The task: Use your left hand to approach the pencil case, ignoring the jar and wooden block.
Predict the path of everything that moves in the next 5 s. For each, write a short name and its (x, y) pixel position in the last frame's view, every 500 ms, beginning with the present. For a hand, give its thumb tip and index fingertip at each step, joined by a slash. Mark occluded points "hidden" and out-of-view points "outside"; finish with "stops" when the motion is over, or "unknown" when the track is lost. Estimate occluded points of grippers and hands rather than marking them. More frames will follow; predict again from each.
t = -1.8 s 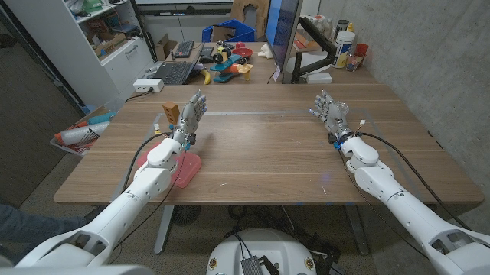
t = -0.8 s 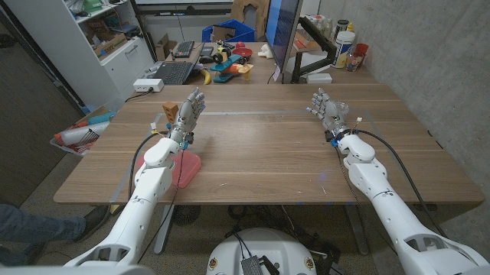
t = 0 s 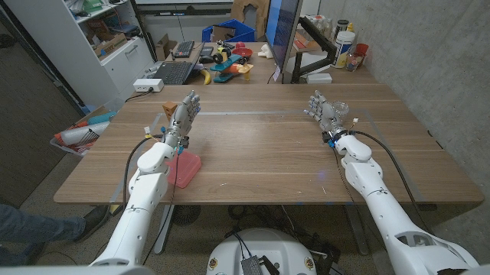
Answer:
left robot hand: (193, 91)/(198, 96) (192, 92)/(196, 97) (191, 92)/(195, 97) (191, 92)/(194, 97) (190, 93)/(192, 96) (189, 94)/(190, 97) (186, 97)/(188, 99) (184, 99)/(185, 100) (182, 101)/(183, 100) (181, 103)/(181, 101) (181, 106)/(180, 103)

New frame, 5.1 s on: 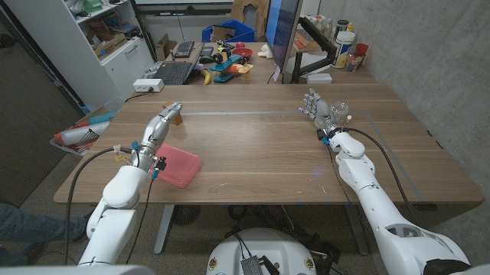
left robot hand: (181, 106)/(179, 104) (178, 107)/(175, 104) (176, 109)/(171, 105) (176, 110)/(169, 105) (176, 113)/(167, 107) (175, 116)/(166, 109) (175, 119)/(165, 111) (177, 122)/(164, 113) (178, 124)/(164, 114) (178, 127)/(163, 115) (178, 129)/(163, 116)

